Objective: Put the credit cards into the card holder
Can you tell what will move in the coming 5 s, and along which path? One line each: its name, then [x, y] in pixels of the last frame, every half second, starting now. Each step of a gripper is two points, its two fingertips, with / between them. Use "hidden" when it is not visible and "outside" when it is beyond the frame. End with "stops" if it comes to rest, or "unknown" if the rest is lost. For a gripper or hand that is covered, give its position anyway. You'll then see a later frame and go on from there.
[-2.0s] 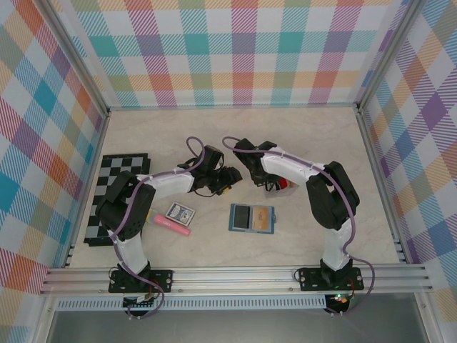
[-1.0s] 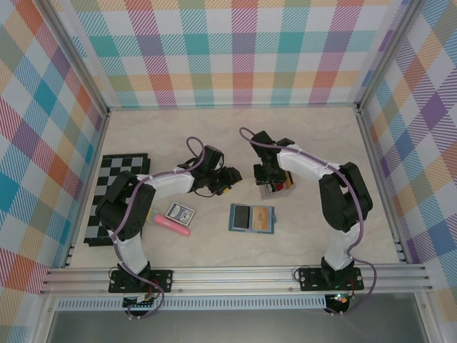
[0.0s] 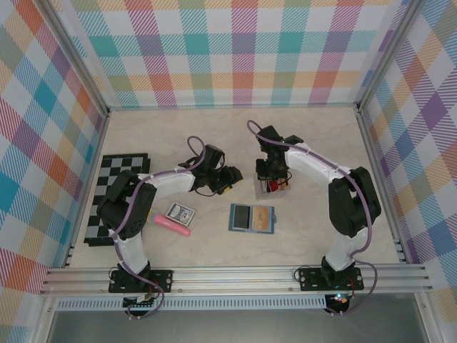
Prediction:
black credit card: [264, 182] [264, 182] [266, 177] [259, 181] [256, 182] [256, 182] [257, 182] [258, 187] [267, 208] [271, 218] [271, 219]
robot's left gripper: [231, 186]/[240, 179] [231, 186]/[240, 179] [231, 187]/[240, 180] [232, 185]/[241, 177] [247, 185]/[253, 177] [252, 179]/[252, 179] [254, 178]/[254, 178] [247, 188]/[252, 183] [226, 210]/[239, 205] [226, 217]/[238, 213] [228, 218]/[237, 216]
robot's right gripper: [263, 178]/[265, 178] [265, 177]/[267, 177] [270, 172]/[270, 172] [261, 179]/[261, 179] [258, 183]/[258, 184] [258, 180]/[260, 182] [260, 181]/[262, 184] [263, 186]/[263, 186] [268, 214]/[268, 214] [273, 215]/[274, 215] [273, 216]/[273, 217]

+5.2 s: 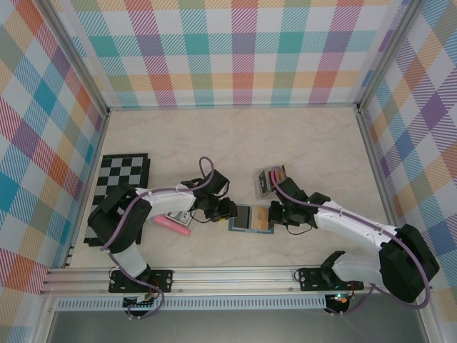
black credit card: [271, 219] [264, 209] [258, 212] [257, 213] [256, 214] [254, 215] [250, 214] [248, 214] [248, 215] [248, 216] [247, 220]
robot's right gripper: [272, 216]/[273, 216] [265, 208]/[266, 208] [260, 209]/[261, 210] [271, 201]/[272, 202] [257, 213]/[259, 213] [254, 215]/[255, 215] [251, 214]/[252, 214] [250, 214]/[250, 215] [249, 215]/[250, 215] [250, 216]/[251, 216] [249, 221]/[249, 221]

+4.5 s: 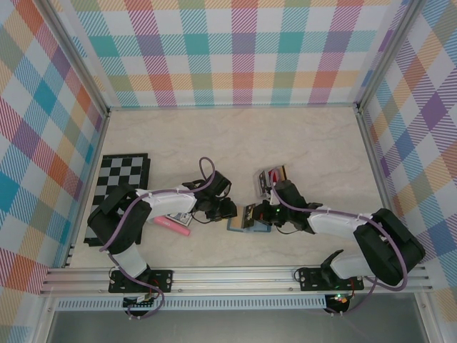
black credit card: [248, 216] [247, 220] [249, 217] [247, 217] [245, 217] [244, 218] [245, 218] [243, 218] [241, 218] stops

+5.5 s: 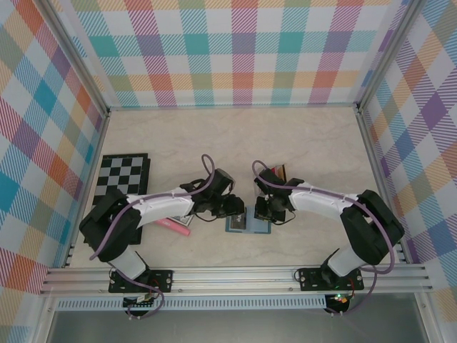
robot's left gripper: [237, 212]/[242, 211] [237, 217]/[241, 216] [239, 206]/[246, 205] [240, 193]/[248, 190] [242, 188]/[249, 184] stops
robot's right gripper: [258, 217]/[262, 218] [267, 219]/[272, 220] [274, 180]/[286, 181] [270, 179]/[277, 179] [263, 182]/[271, 182] [258, 181]/[265, 181] [255, 181]/[263, 182] [255, 179]/[261, 179] stops

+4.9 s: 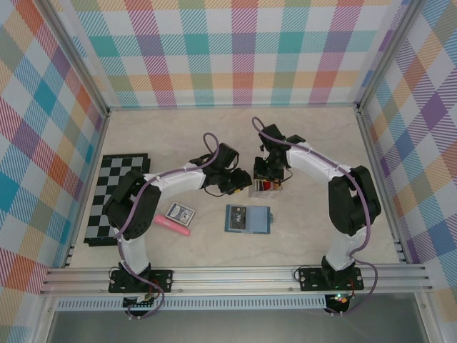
clear plastic card box: [265, 183] [265, 183] [265, 183] [266, 183] [270, 183] [273, 183] [276, 183] [281, 182] stops
black credit card: [257, 182] [257, 182] [257, 182] [258, 182] [263, 183] [265, 183] [267, 182] [266, 178] [262, 181] [250, 180] [250, 182]
robot's left gripper: [242, 188]/[249, 184] [242, 188]/[249, 185] [233, 188]/[240, 184] [228, 187]/[235, 183] [228, 188]/[235, 184] [228, 188]/[234, 184] [228, 188]/[234, 184] [228, 189]/[235, 185] [238, 182]/[245, 175] [245, 182]/[250, 176] [247, 178]/[247, 178]
robot's right gripper: [256, 178]/[259, 179] [255, 177]/[261, 178] [254, 175]/[262, 175] [257, 180]/[265, 178] [263, 179]/[270, 177] [266, 179]/[271, 177] [269, 177]/[271, 176] [268, 175]/[269, 175] [263, 180]/[263, 180] [254, 176]/[255, 176] [257, 177]/[258, 178]

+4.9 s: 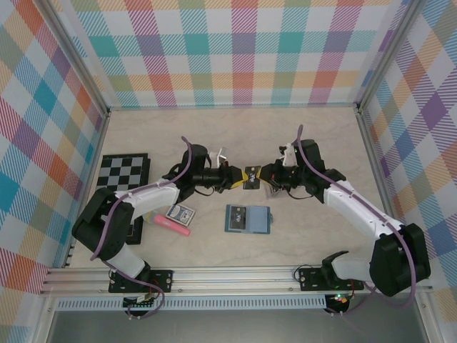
black credit card: [252, 178] [242, 197] [241, 211] [244, 216] [248, 217] [253, 218] [256, 219] stops
robot's left gripper: [247, 179]/[247, 178] [238, 196]/[238, 196] [239, 214]/[239, 214] [240, 215]/[240, 215] [244, 218]/[244, 218] [249, 219]/[251, 218] [251, 220]/[258, 219] [237, 219]/[250, 219] [221, 210]/[236, 207] [222, 217]/[236, 214] [227, 217]/[236, 214]
robot's right gripper: [257, 176]/[257, 176] [260, 194]/[273, 200] [262, 214]/[276, 217] [266, 218]/[272, 219] [266, 218]/[271, 219] [267, 218]/[270, 219] [267, 218]/[271, 219] [268, 217]/[272, 218] [268, 216]/[276, 218] [268, 218]/[275, 219] [268, 218]/[272, 219]

